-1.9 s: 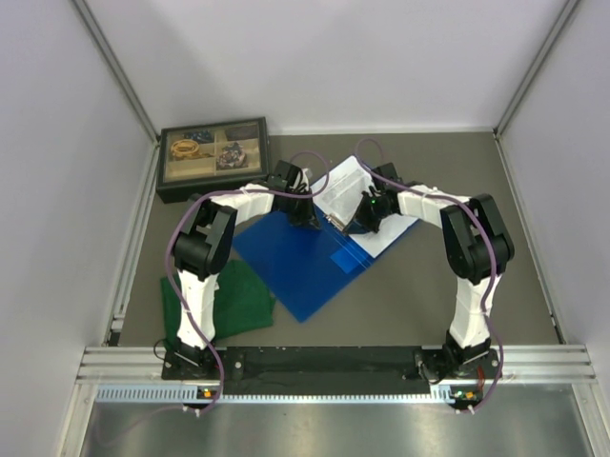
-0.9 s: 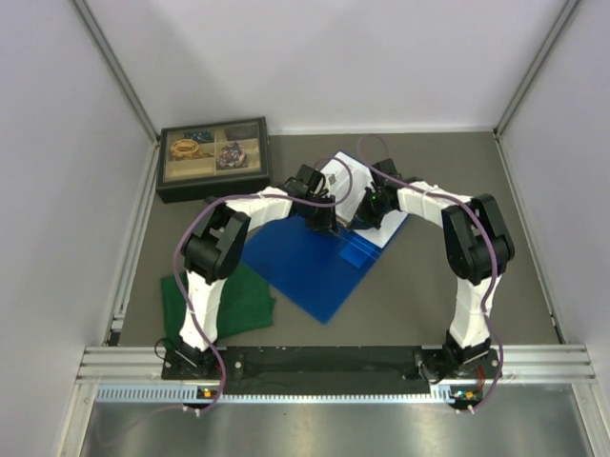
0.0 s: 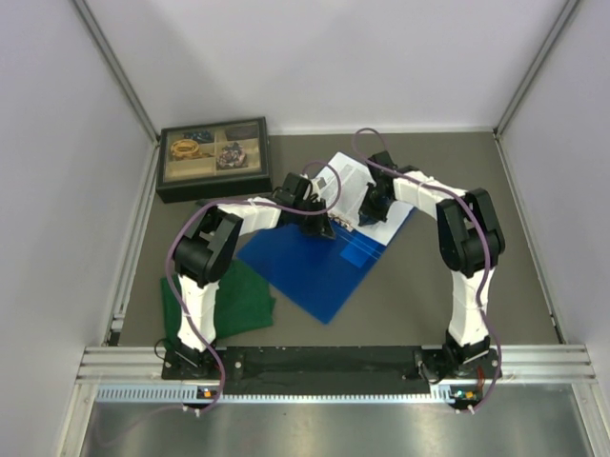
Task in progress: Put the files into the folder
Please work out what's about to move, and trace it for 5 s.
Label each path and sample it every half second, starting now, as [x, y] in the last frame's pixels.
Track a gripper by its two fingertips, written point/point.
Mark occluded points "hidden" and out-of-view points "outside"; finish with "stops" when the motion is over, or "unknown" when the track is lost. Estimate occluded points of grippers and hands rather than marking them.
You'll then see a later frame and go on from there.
blue folder: [330, 233] [330, 233] [330, 232] [327, 233] [315, 242] [316, 242] [325, 245] stops
white printed sheets: [365, 198] [365, 196] [366, 198] [366, 202] [364, 218] [366, 220] [377, 231] stops
robot's left gripper: [330, 239]/[332, 239] [320, 242]/[331, 240] [309, 238]/[323, 235] [309, 220]/[323, 213] [307, 226]/[321, 220] [319, 231]/[331, 226] [329, 234]/[341, 229] [314, 227]/[326, 222] [321, 251]/[328, 248] [328, 257]/[333, 254] [330, 257]/[334, 255]
robot's right gripper: [362, 224]/[362, 224] [358, 192]/[378, 197] [385, 166]/[411, 170] [373, 178]/[394, 185] [374, 189]/[397, 197] [371, 192]/[395, 198] [384, 206]/[413, 212] [361, 209]/[381, 221] [396, 213]/[426, 222] [401, 241]/[432, 246] [390, 248]/[421, 251]

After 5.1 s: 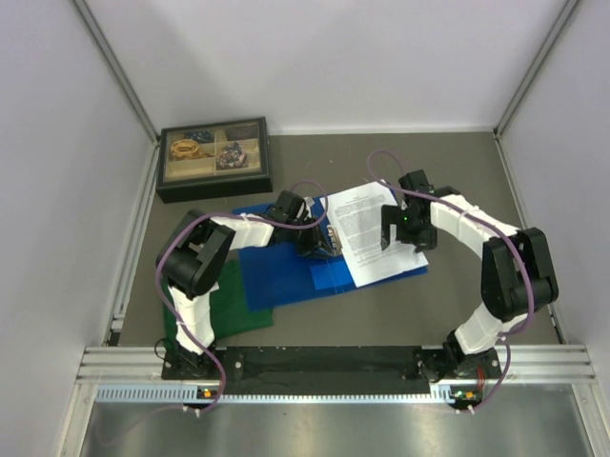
robot's left gripper: [330, 257]/[334, 255] [330, 257]/[334, 255] [330, 257]/[334, 255] [331, 258]/[335, 256] [331, 258]/[335, 256] [331, 258]/[335, 256] [325, 256]/[335, 252] [298, 224]/[305, 221] [297, 231]/[304, 227] [302, 233]/[310, 229] [311, 233]/[316, 230]
robot's right gripper: [386, 247]/[417, 250] [400, 242]/[432, 246] [392, 247]/[423, 251] [389, 249]/[421, 251] [395, 254]/[427, 257] [383, 258]/[415, 259] [358, 232]/[382, 242] [323, 226]/[333, 235] [322, 230]/[327, 235] [327, 238]/[330, 241] [331, 239]/[331, 239]

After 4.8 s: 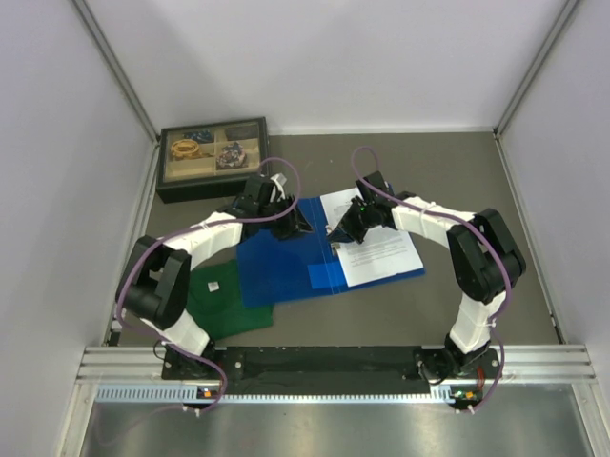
robot's left gripper: [305, 234]/[313, 231] [317, 240]/[319, 239] [313, 235]/[321, 233] [304, 231]/[315, 227] [302, 235]/[315, 230] [300, 237]/[316, 232] stops
robot's right gripper: [328, 239]/[329, 239] [335, 241]/[335, 241] [317, 205]/[337, 212] [310, 213]/[329, 214] [306, 213]/[324, 214] [313, 210]/[330, 213] [313, 209]/[331, 212] [316, 206]/[334, 209] [314, 209]/[331, 213] [310, 209]/[324, 214] [312, 218]/[325, 224]

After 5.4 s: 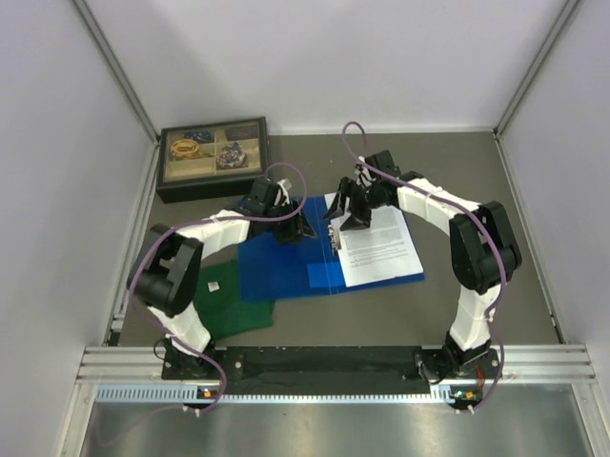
robot's left gripper: [303, 240]/[315, 235] [305, 240]/[317, 236] [307, 240]/[319, 236] [307, 240]/[319, 237] [312, 238]/[325, 235] [316, 240]/[319, 240] [318, 240]/[319, 240] stops
robot's right gripper: [324, 221]/[339, 229] [334, 234]/[340, 240] [328, 231]/[334, 238] [326, 235]/[328, 238] [327, 237]/[327, 237] [329, 243]/[329, 243] [338, 247]/[338, 247] [351, 250]/[351, 250] [334, 224]/[346, 230] [391, 208]/[422, 213] [377, 222]/[407, 222]

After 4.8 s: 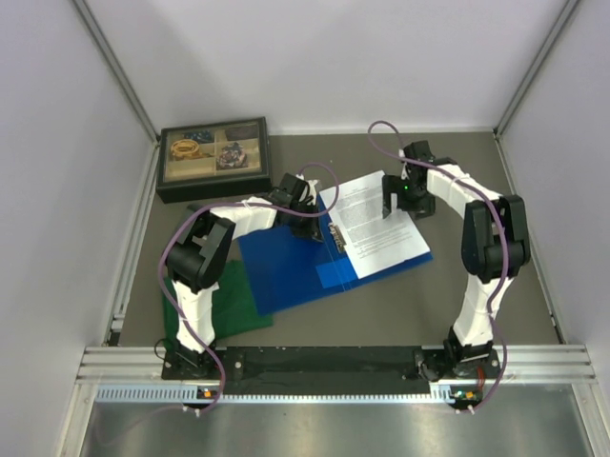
white printed sheets: [375, 225] [375, 225] [375, 225] [375, 225] [375, 225] [375, 225] [375, 225] [375, 225] [374, 222] [373, 214] [371, 211]
robot's right gripper: [384, 217]/[414, 218] [383, 223]/[413, 224] [385, 226]/[415, 227] [392, 223]/[424, 224] [326, 221]/[337, 230] [326, 229]/[332, 236] [328, 232]/[332, 236] [331, 234]/[332, 235] [336, 242]/[336, 242] [343, 241]/[343, 241] [344, 243]/[344, 243]

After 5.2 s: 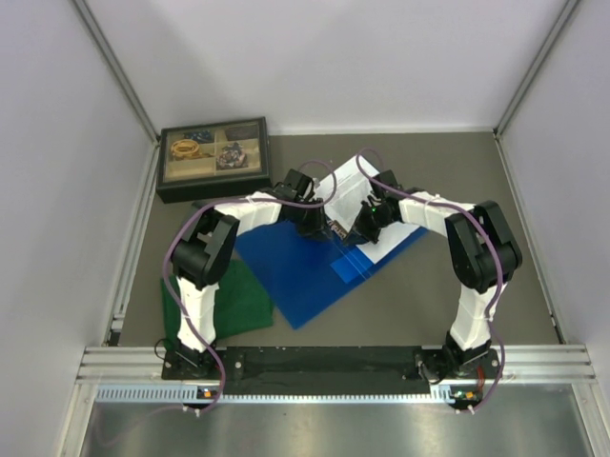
white printed sheets: [370, 209] [370, 209] [370, 209] [370, 209] [371, 209] [372, 209] [372, 212] [369, 232] [369, 239] [372, 232] [374, 225]
robot's left gripper: [324, 239]/[331, 237] [327, 218]/[331, 216] [326, 223]/[328, 222] [326, 223]/[326, 223] [326, 223]/[326, 223] [326, 222]/[326, 222] [327, 223]/[327, 223] [317, 229]/[326, 229] [252, 213]/[270, 207] [211, 225]/[235, 211] [209, 227]/[232, 212]
robot's right gripper: [343, 243]/[343, 243] [342, 242]/[342, 242] [342, 241]/[342, 241] [343, 241]/[343, 241] [346, 243]/[346, 243] [347, 245]/[347, 245] [344, 242]/[347, 245] [337, 226]/[354, 232] [306, 301]/[328, 276] [288, 295]/[300, 271] [297, 270]/[298, 269]

